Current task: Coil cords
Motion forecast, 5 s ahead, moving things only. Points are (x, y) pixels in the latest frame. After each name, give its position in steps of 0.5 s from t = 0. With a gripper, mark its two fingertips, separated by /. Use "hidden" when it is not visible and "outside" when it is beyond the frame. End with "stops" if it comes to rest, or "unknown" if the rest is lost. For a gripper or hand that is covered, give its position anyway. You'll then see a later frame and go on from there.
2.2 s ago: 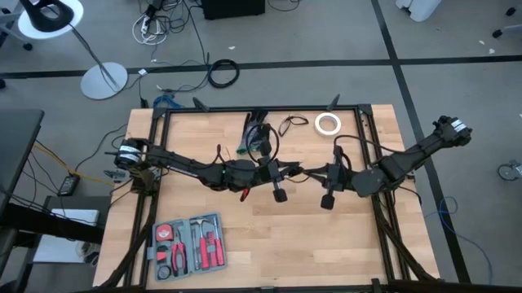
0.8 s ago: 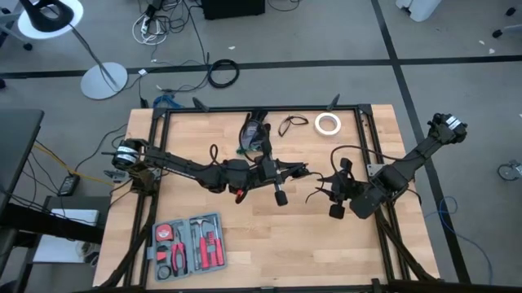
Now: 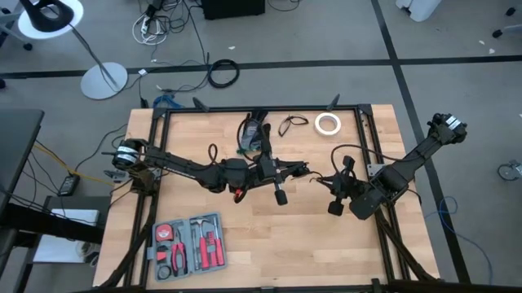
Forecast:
thin black cord: (307, 177) (307, 179) (307, 197) (303, 204) (301, 202) (300, 201) (303, 202) (304, 206) (306, 212) stops
robot's left gripper: (303, 164)/(303, 164) (303, 170)/(303, 170) (305, 187)/(305, 187) (303, 195)/(303, 195) (298, 190)/(298, 190) (293, 186)/(293, 186) (295, 191)/(295, 191) (295, 191)/(295, 191) (303, 199)/(303, 199) stops
robot's right gripper: (318, 180)/(318, 179) (315, 174)/(315, 174) (304, 192)/(304, 192) (301, 200)/(301, 200) (299, 207)/(301, 202) (314, 203)/(317, 196) (324, 197)/(327, 190) (309, 207)/(310, 199) (307, 212)/(308, 203) stops

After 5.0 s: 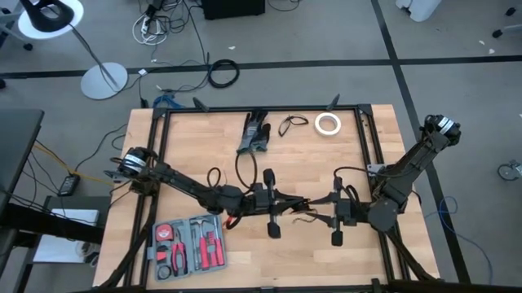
thin black cord: (304, 213) (302, 211) (301, 210) (301, 208) (303, 208) (300, 207) (295, 205) (292, 203) (291, 201) (289, 200) (288, 197)
robot's left gripper: (302, 200)/(302, 200) (301, 195)/(301, 195) (301, 196)/(302, 197) (298, 194)/(299, 199) (286, 191)/(287, 196) (283, 196)/(283, 201) (285, 191)/(285, 195) (284, 182)/(285, 190) (283, 181)/(284, 190) (284, 186)/(284, 188) (284, 186)/(284, 186)
robot's right gripper: (306, 213)/(307, 204) (299, 211)/(299, 203) (298, 209)/(299, 207) (299, 208)/(299, 206) (300, 209)/(301, 207) (300, 210)/(300, 208) (293, 205)/(293, 204) (290, 204)/(290, 202) (288, 201)/(287, 199) (286, 199)/(285, 197) (288, 198)/(288, 188)

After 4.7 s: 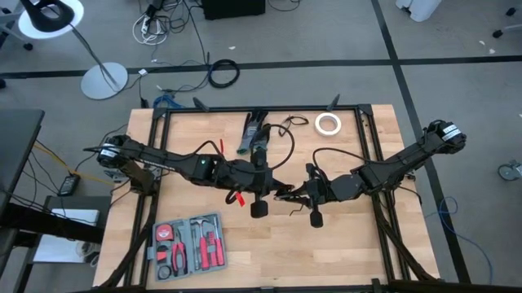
thin black cord: (288, 199) (288, 195) (293, 197) (296, 198) (298, 197) (299, 194) (300, 192) (297, 187) (294, 181) stops
robot's left gripper: (284, 187)/(284, 187) (284, 187)/(284, 187) (286, 187)/(286, 187) (290, 185)/(290, 185) (291, 184)/(291, 184) (294, 183)/(294, 183) (301, 181)/(301, 181) (298, 176)/(298, 176) (292, 167)/(292, 167) stops
robot's right gripper: (285, 198)/(285, 196) (295, 199)/(296, 185) (306, 202)/(307, 191) (308, 205)/(308, 198) (309, 207)/(310, 202) (308, 199)/(308, 198) (296, 202)/(296, 201) (295, 191)/(295, 190) (285, 188)/(285, 188) stops

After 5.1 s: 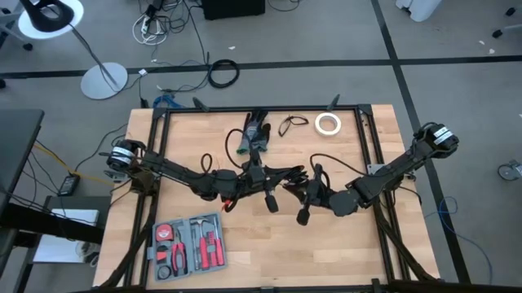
thin black cord: (295, 180) (294, 179) (292, 181) (290, 182) (290, 186) (290, 189) (293, 192) (297, 193) (298, 189) (299, 184) (300, 178)
robot's left gripper: (292, 170)/(292, 170) (291, 166)/(291, 166) (291, 168)/(291, 168) (291, 173)/(291, 173) (291, 176)/(291, 176) (291, 180)/(291, 180) (291, 181)/(291, 181) (292, 180)/(292, 180) (291, 175)/(291, 175) (290, 167)/(290, 167) (290, 166)/(290, 166)
robot's right gripper: (284, 185)/(284, 185) (284, 190)/(284, 190) (281, 189)/(281, 189) (278, 188)/(278, 187) (277, 192)/(277, 192) (278, 202)/(278, 198) (289, 203)/(289, 200) (314, 199)/(315, 196) (321, 198)/(324, 193) (313, 196)/(317, 188) (306, 190)/(310, 183)

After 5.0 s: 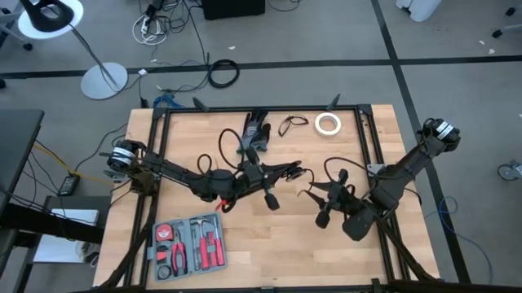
thin black cord: (300, 178) (299, 179) (297, 178) (294, 176) (292, 174) (290, 175) (288, 177) (287, 181) (288, 185) (288, 191) (287, 197)
robot's left gripper: (290, 166)/(290, 166) (290, 167)/(290, 167) (290, 168)/(290, 168) (289, 166)/(289, 166) (288, 163)/(288, 163) (287, 160)/(287, 160) (288, 162)/(288, 162) (290, 168)/(290, 168) (290, 174)/(290, 174) (287, 180)/(287, 180) (286, 189)/(286, 189)
robot's right gripper: (306, 190)/(310, 183) (305, 189)/(307, 186) (304, 180)/(304, 180) (286, 180)/(286, 179) (289, 180)/(289, 180) (279, 185)/(279, 185) (278, 184)/(278, 184) (275, 186)/(275, 186) (276, 190)/(276, 190) (283, 190)/(283, 190) (287, 193)/(287, 193)

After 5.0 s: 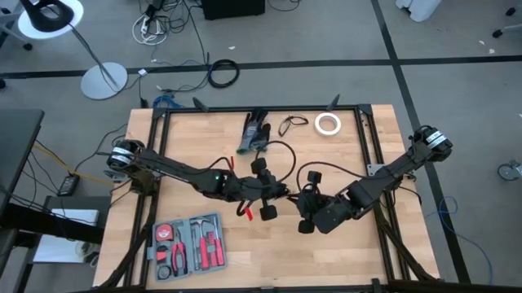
thin black cord: (287, 197) (288, 199) (289, 200) (291, 200) (294, 201) (298, 202) (297, 208) (283, 225) (280, 211) (282, 197) (282, 195)
robot's left gripper: (286, 189)/(286, 189) (285, 197)/(285, 197) (288, 199)/(288, 199) (290, 193)/(290, 193) (291, 191)/(291, 191) (291, 189)/(291, 189) (285, 204)/(285, 204) (267, 219)/(267, 219) (263, 207)/(263, 207) (266, 197)/(266, 197) (265, 196)/(265, 196)
robot's right gripper: (287, 193)/(287, 193) (290, 196)/(290, 194) (291, 194)/(291, 192) (300, 199)/(301, 195) (319, 201)/(321, 196) (336, 210)/(338, 206) (331, 231)/(332, 227) (319, 247)/(319, 242) (305, 218)/(306, 213) (301, 196)/(303, 192) (298, 200)/(301, 194)

